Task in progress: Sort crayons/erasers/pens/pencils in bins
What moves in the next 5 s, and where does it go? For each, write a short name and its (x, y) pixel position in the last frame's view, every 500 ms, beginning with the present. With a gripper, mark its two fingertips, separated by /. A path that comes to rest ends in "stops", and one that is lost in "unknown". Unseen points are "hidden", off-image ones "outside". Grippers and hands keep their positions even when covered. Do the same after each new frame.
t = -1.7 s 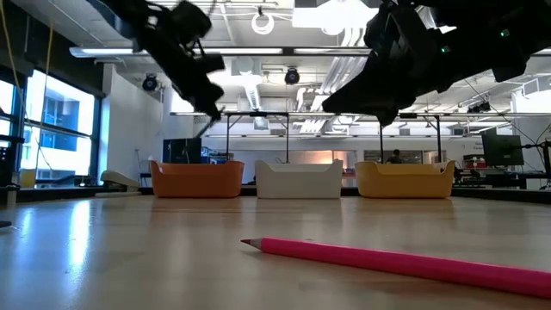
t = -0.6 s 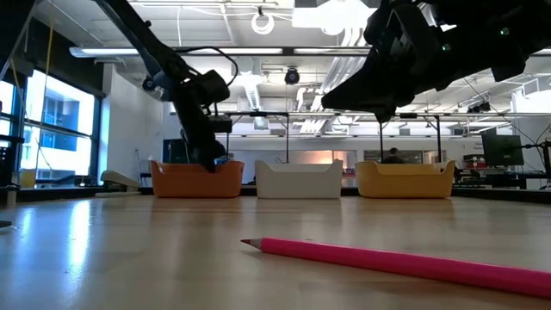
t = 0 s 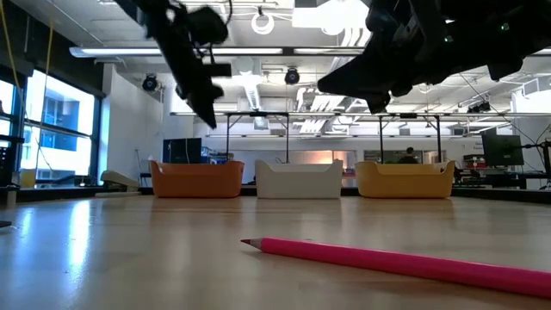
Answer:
dark gray crayon: (3, 224) (3, 224) (3, 224) (3, 224) (4, 224) (4, 224) (3, 226) (14, 178) (84, 120) (177, 62) (253, 15)
robot's left gripper: (210, 126)/(211, 126) (166, 85)/(166, 85) (43, 97)/(43, 97) outside outside outside outside outside (84, 154)/(84, 154) (215, 99)/(215, 99) (255, 48)/(255, 48)
robot's right gripper: (318, 87)/(318, 87) (319, 81)/(319, 81) (319, 81)/(319, 81) (319, 79)/(319, 79) (320, 78)/(320, 78) (320, 78)/(320, 78) (320, 78)/(320, 78) (322, 83)/(322, 83) (326, 93)/(326, 93) (324, 72)/(324, 73) outside/(289, 8)

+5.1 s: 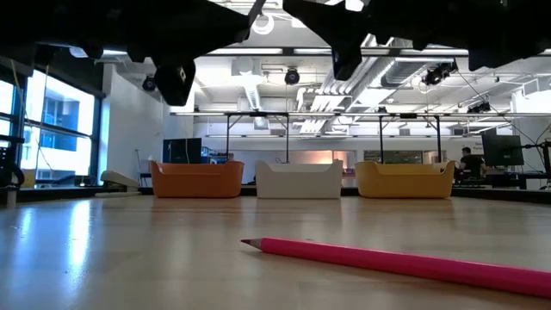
dark gray crayon: (255, 13) (259, 10) (262, 9) (280, 24) (351, 83) (397, 145) hidden hidden hidden hidden hidden
robot's left gripper: (257, 43)/(257, 43) (263, 36)/(263, 36) (266, 39)/(266, 39) (266, 57)/(267, 43) (241, 66)/(242, 59) (226, 66)/(226, 66) stops
robot's right gripper: outside/(284, 4) outside outside outside (352, 77)/(352, 77) (389, 146)/(389, 146) (392, 176)/(392, 175) (385, 156)/(386, 154) (367, 102)/(367, 102) (409, 82)/(409, 82) (515, 139)/(515, 139)

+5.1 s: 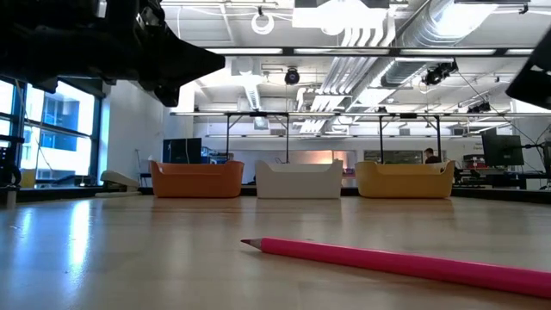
pink pencil: (405, 264) (404, 264) (399, 263) (388, 209) (361, 126) (324, 132) (304, 150) (302, 165) hidden hidden hidden
robot's left gripper: (229, 66)/(229, 66) (229, 66)/(229, 66) (229, 66)/(229, 66) (229, 66)/(229, 66) (228, 63)/(228, 63) (223, 49)/(223, 49) (224, 59)/(224, 59) (224, 59)/(224, 59) (224, 60)/(224, 60) (226, 66)/(226, 66) (213, 75)/(213, 75)
robot's right gripper: outside outside outside outside/(548, 239) (426, 129)/(426, 129) (355, 126)/(354, 125) (328, 150)/(328, 150) (322, 162)/(322, 162) (320, 170)/(321, 169) (320, 160)/(322, 159) (300, 119)/(300, 119)

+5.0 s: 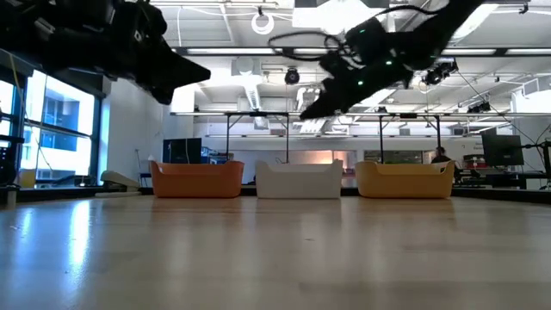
robot's left gripper: (213, 75)/(213, 75) (207, 64)/(207, 64) (205, 68)/(205, 68) (180, 62)/(180, 62) (151, 63)/(151, 63) (148, 78)/(148, 78) (148, 69)/(148, 69) stops
robot's right gripper: (300, 119)/(300, 119) (362, 92)/(362, 92) (404, 100)/(404, 100) (416, 95)/(416, 95) (415, 97)/(415, 97) (415, 101)/(415, 101) stops

